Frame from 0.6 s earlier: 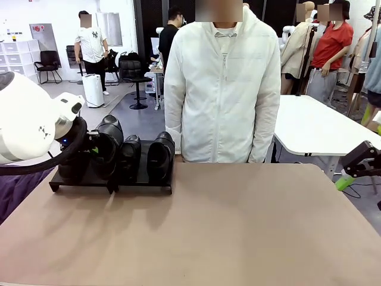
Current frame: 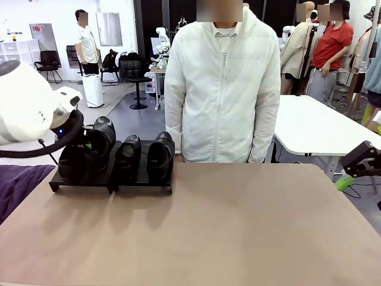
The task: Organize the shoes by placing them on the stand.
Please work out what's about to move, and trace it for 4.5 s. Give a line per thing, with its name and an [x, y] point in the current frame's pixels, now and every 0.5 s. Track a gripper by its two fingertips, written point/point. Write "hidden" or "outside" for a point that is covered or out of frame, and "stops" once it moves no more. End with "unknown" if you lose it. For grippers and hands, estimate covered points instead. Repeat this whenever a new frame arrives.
black leather shoe: [101, 143] [101, 150] [101, 155] stops
robot's left gripper: [89, 148]/[88, 148] [92, 146]/[91, 146] [89, 153]/[88, 153] [90, 154]/[88, 154] [95, 151]/[84, 153] [99, 138]/[77, 142] [102, 116]/[82, 125] [26, 129]/[5, 148] outside outside

